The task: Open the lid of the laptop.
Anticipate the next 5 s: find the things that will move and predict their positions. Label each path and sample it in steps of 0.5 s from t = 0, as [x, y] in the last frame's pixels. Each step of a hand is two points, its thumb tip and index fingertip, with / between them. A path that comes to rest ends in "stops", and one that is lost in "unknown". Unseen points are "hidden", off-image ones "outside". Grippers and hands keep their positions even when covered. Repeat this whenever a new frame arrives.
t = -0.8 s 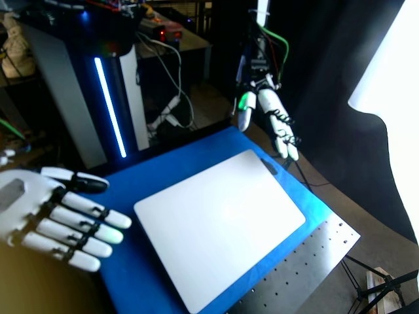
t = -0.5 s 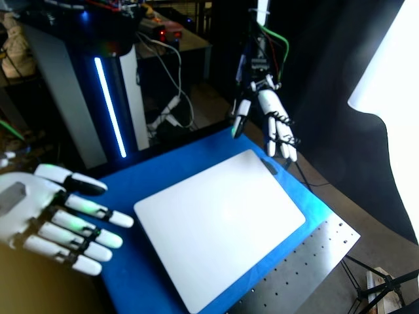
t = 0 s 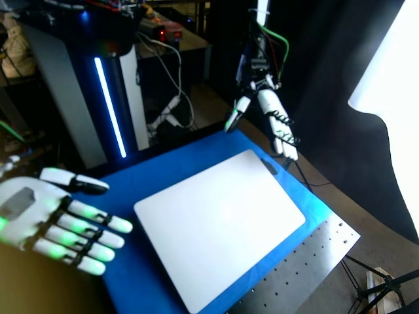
left robot hand: [108, 188]/[131, 228] [111, 187]/[135, 225] [114, 186]/[139, 221] [123, 184]/[143, 212] [133, 183]/[148, 207] [145, 183]/[161, 204] [151, 182]/[168, 203] [150, 181]/[168, 202] [150, 179]/[167, 201] stops
right robot hand: [227, 131]/[280, 153] [225, 131]/[277, 154] [224, 131]/[276, 154] [225, 131]/[276, 154] [225, 132]/[275, 156] [225, 135]/[274, 158] [226, 143]/[274, 166] [228, 152]/[273, 179] [231, 159]/[272, 193] [232, 162]/[273, 198] [233, 163]/[276, 196]

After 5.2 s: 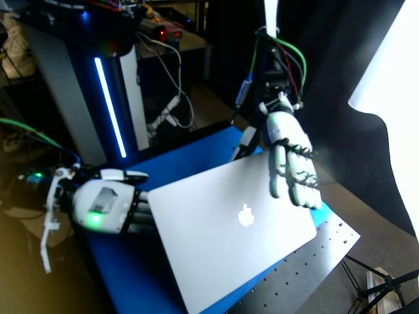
silver laptop: [228, 224] [234, 226] [238, 229] [243, 235] [249, 240] [255, 245] [256, 245] [254, 241] stops
left robot hand: [148, 177]/[170, 200] [147, 176]/[172, 200] [148, 176]/[177, 200] [149, 177]/[185, 203] [151, 175]/[191, 200] [153, 170]/[194, 192] [153, 166]/[195, 189] [153, 162]/[196, 188] [132, 147]/[155, 163] [101, 128]/[97, 128] [73, 111]/[44, 97]
right robot hand: [234, 164]/[276, 197] [241, 170]/[295, 209] [250, 176]/[322, 218] [263, 185]/[358, 235] [291, 222]/[404, 270] [322, 246]/[418, 286] [319, 224]/[418, 254] [293, 169]/[417, 188] [274, 132]/[387, 137] [257, 102]/[345, 94] [242, 76]/[308, 56]

